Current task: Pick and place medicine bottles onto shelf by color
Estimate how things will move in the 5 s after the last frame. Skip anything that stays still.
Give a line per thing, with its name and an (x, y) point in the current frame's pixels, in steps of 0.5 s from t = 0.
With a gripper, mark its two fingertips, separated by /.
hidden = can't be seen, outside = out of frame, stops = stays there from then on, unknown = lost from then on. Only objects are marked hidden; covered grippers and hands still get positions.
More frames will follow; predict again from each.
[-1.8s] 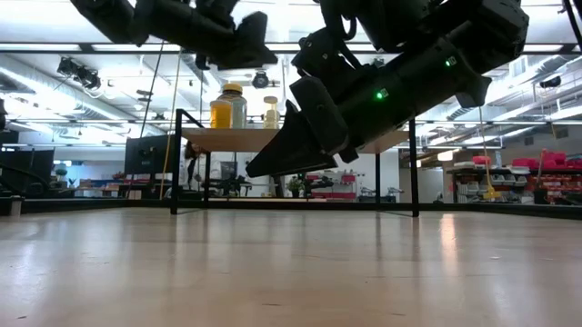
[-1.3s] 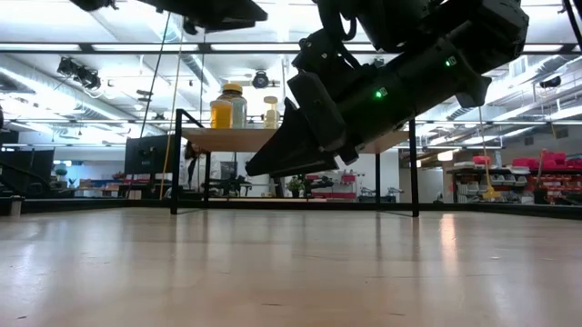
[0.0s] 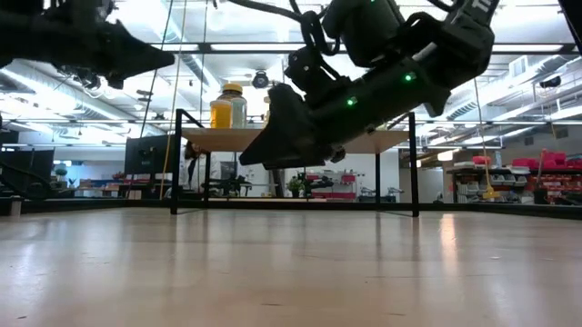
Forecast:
robot's left gripper: (175, 59)/(175, 58) (167, 64)/(167, 64) (170, 76)/(170, 76) (170, 82)/(170, 82) (166, 79)/(166, 79) (165, 85)/(165, 85) (165, 99)/(165, 99) (162, 105)/(162, 105) (160, 117)/(159, 116) stops
robot's right gripper: (241, 162)/(264, 167) (246, 171)/(269, 176) (247, 172)/(270, 176) (251, 180)/(274, 182) (254, 184)/(276, 186) (249, 175)/(272, 179) (242, 169)/(263, 178) (262, 158)/(278, 166) (298, 120)/(307, 139) (353, 111)/(356, 129) (398, 116)/(396, 131)

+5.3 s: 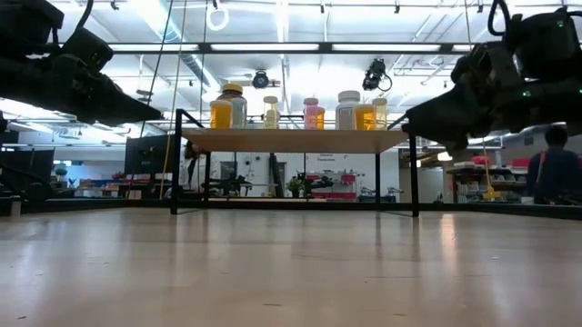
robot's left gripper: (160, 117)/(159, 116) (160, 117)/(159, 116) (161, 117)/(160, 116) (161, 117)/(160, 116) (160, 117)/(160, 116) (160, 117)/(160, 116) (160, 117)/(160, 116) (160, 117)/(160, 117) (160, 118)/(160, 117) (161, 114)/(161, 114) (144, 71)/(144, 71)
robot's right gripper: (404, 117)/(400, 130) (405, 117)/(402, 122) (410, 116)/(410, 116) (418, 117)/(417, 117) (421, 113)/(421, 114) (425, 120)/(425, 121) (428, 112)/(428, 112) (442, 121)/(442, 122) (446, 127)/(446, 128) stops

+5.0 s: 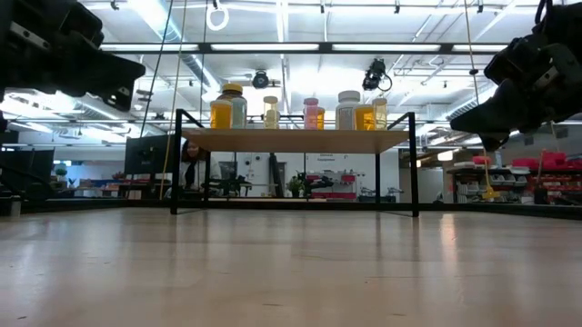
robot's right gripper: (451, 126)/(450, 127) (459, 113)/(458, 114) (455, 115)/(453, 116) stops

